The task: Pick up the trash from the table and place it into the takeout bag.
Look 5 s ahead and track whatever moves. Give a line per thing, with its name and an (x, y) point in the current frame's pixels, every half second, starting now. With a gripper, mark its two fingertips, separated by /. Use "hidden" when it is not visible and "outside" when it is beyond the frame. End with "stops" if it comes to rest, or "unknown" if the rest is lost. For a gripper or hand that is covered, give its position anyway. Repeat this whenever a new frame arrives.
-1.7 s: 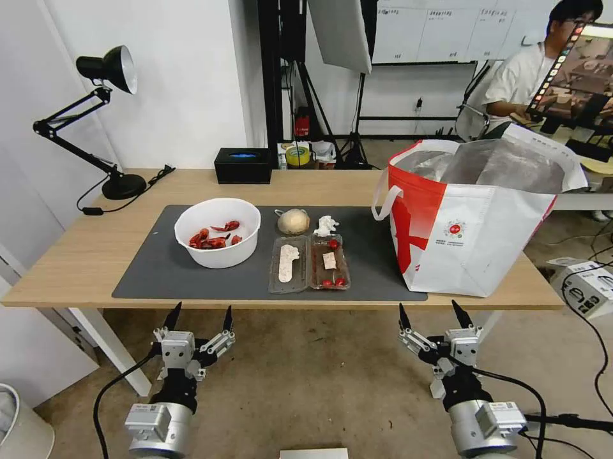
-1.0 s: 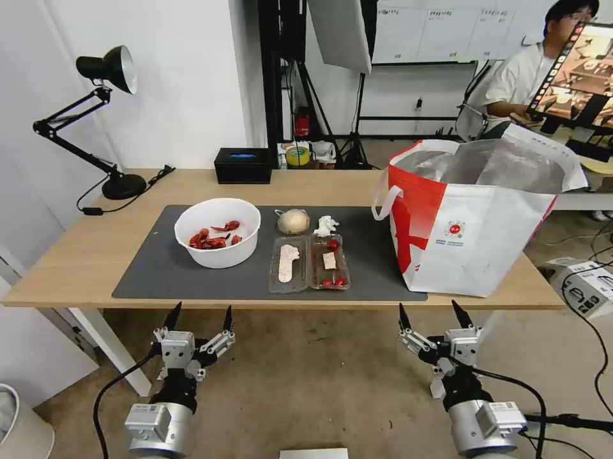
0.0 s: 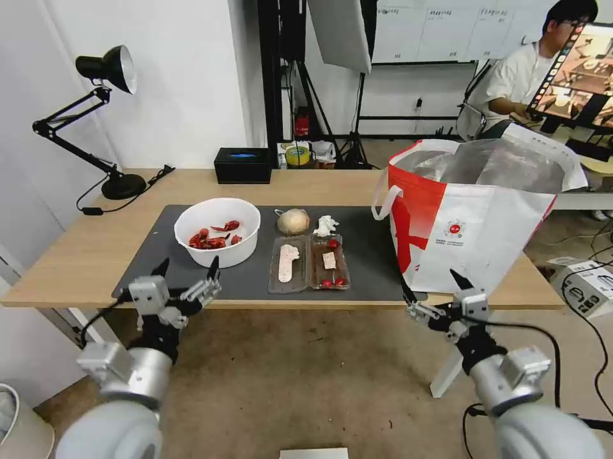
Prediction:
robot's left gripper: (167, 262)/(218, 258) (176, 262)/(225, 258) (185, 274)/(231, 267) (194, 296)/(233, 281) (230, 308)/(254, 279) (259, 305)/(277, 273) (288, 302)/(306, 271) (294, 298)/(312, 266) (304, 298)/(322, 266) stops
robot's right gripper: (452, 273)/(403, 283) (444, 258)/(398, 273) (438, 267)/(394, 281) (433, 272)/(389, 285) (436, 270)/(392, 284) (439, 278)/(394, 291) (443, 284)/(398, 297) (444, 287)/(399, 299) stops

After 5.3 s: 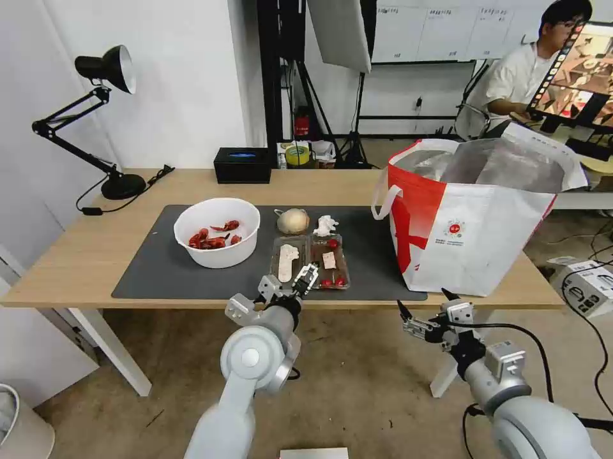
clear plastic clamshell food box: (309, 263) (309, 263) (309, 262) (313, 259) (321, 257) (327, 258) stops
robot's left gripper: (301, 294)/(318, 262) (299, 295)/(315, 263) (295, 289)/(310, 257) (295, 277)/(308, 244) (295, 265)/(307, 231) (308, 262)/(321, 229) (331, 261)/(348, 229) (324, 243)/(352, 230) (337, 240)/(348, 247) (342, 262)/(342, 262) (335, 271)/(335, 271)
robot's right gripper: (443, 292)/(399, 303) (440, 295)/(396, 306) (440, 297)/(396, 308) (438, 299)/(395, 309) (437, 299)/(393, 310) (441, 300)/(397, 311) (450, 304)/(404, 313) (453, 306)/(406, 315) (451, 301)/(405, 310) (449, 299)/(404, 308) (441, 294)/(397, 301)

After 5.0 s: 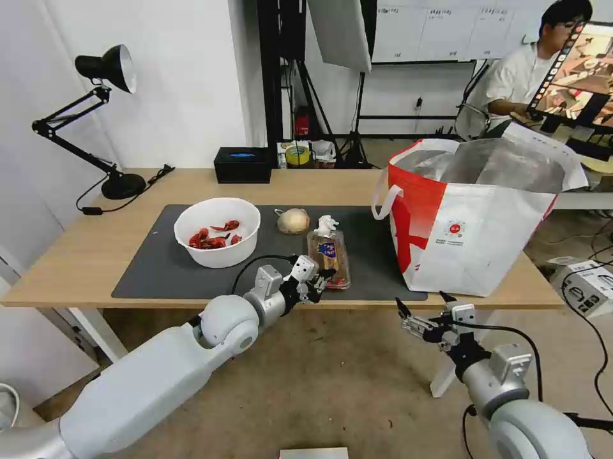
robot's left gripper: (335, 271)/(335, 271) (340, 274)/(340, 274) (332, 270)/(332, 271) (325, 273)/(325, 273) (324, 273)/(324, 273) (324, 272)/(324, 272) (321, 272)/(322, 272) (322, 272)/(322, 272) (321, 271)/(321, 271) (314, 272)/(314, 272) (288, 264)/(289, 264)
robot's right gripper: (441, 294)/(397, 301) (418, 279)/(389, 271) (399, 264)/(379, 246) (368, 258)/(347, 241) (356, 258)/(333, 241) (349, 261)/(325, 246) (340, 262)/(314, 248) (332, 263)/(308, 252) (328, 259)/(319, 255) (324, 257)/(324, 257) (328, 249)/(328, 249)

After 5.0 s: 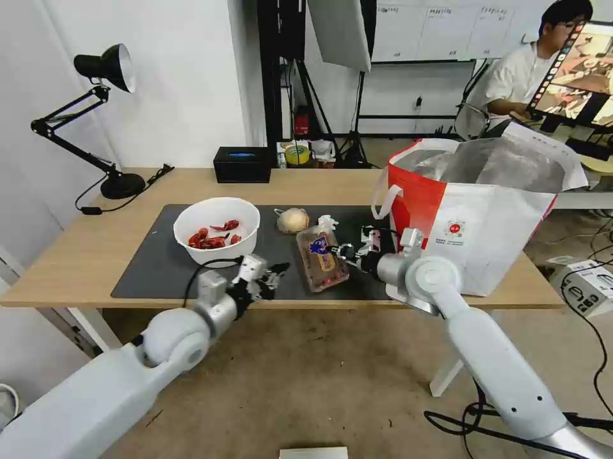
clear plastic clamshell food box: (322, 258) (351, 218) (380, 177) (433, 153) (486, 130) (474, 152) (462, 174) hidden hidden hidden hidden
robot's left gripper: (288, 264)/(289, 264) (257, 275)/(271, 281) (236, 278)/(270, 290) (233, 277)/(270, 289) (234, 277)/(272, 288) (238, 278)/(276, 290) (238, 277)/(277, 289) (238, 273)/(276, 285) (230, 268)/(269, 280) (220, 265)/(259, 277) (205, 274)/(244, 285)
robot's right gripper: (328, 249)/(328, 249) (336, 235)/(336, 234) (384, 171)/(384, 171) (470, 100)/(470, 100) (499, 117)/(499, 117) (488, 147)/(487, 147) (485, 154)/(480, 154) (490, 155)/(461, 155) (477, 141)/(433, 143) (410, 195)/(371, 209) (403, 243)/(364, 258)

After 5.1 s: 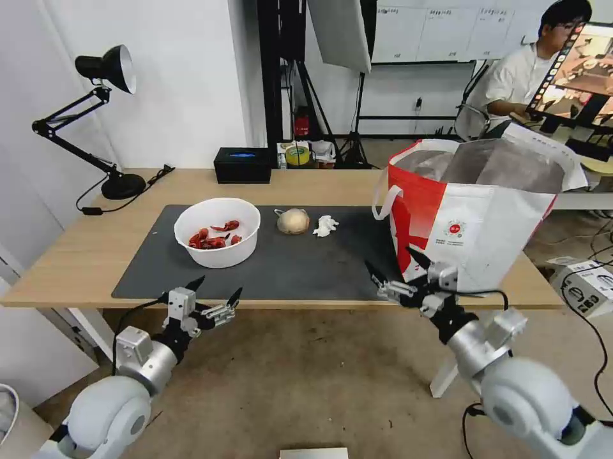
robot's left gripper: (203, 278)/(242, 289) (197, 296)/(236, 306) (192, 304)/(232, 314) (192, 306)/(232, 315) (193, 304)/(232, 313) (196, 305)/(235, 315) (200, 310)/(239, 319) (196, 313)/(236, 322) (194, 315)/(234, 324) stops
robot's right gripper: (405, 249)/(366, 263) (412, 288)/(374, 298) (411, 297)/(373, 307) (408, 300)/(370, 309) (399, 291)/(362, 300) (373, 262)/(338, 271) (349, 239)/(314, 244) (347, 213)/(313, 212) (349, 215)/(317, 214) (348, 219)/(315, 219) (348, 224)/(316, 223)

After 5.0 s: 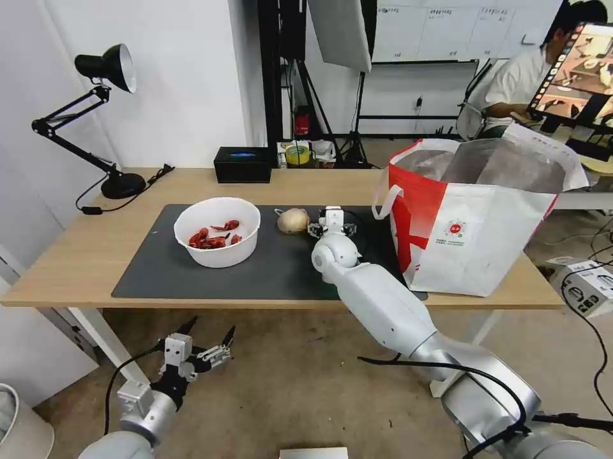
crumpled white tissue: (326, 226) (328, 224) (339, 219) (350, 213) (374, 199) (415, 170) (456, 141) (481, 123) hidden hidden hidden
robot's left gripper: (194, 319)/(235, 327) (195, 322)/(235, 330) (195, 326)/(236, 334) (193, 323)/(235, 332) (196, 325)/(238, 335) (203, 322)/(245, 332) (205, 321)/(248, 331) (204, 319)/(247, 330) (204, 318)/(247, 329) (202, 317)/(246, 327) (200, 314)/(243, 324)
robot's right gripper: (348, 224)/(316, 223) (343, 224)/(325, 224) (335, 222)/(334, 222) (339, 222)/(339, 222) (376, 178)/(375, 178) (455, 97)/(455, 98) (472, 120)/(472, 120) (487, 130)/(458, 135) (502, 141)/(450, 150) (449, 147)/(401, 160) (405, 216)/(363, 234)

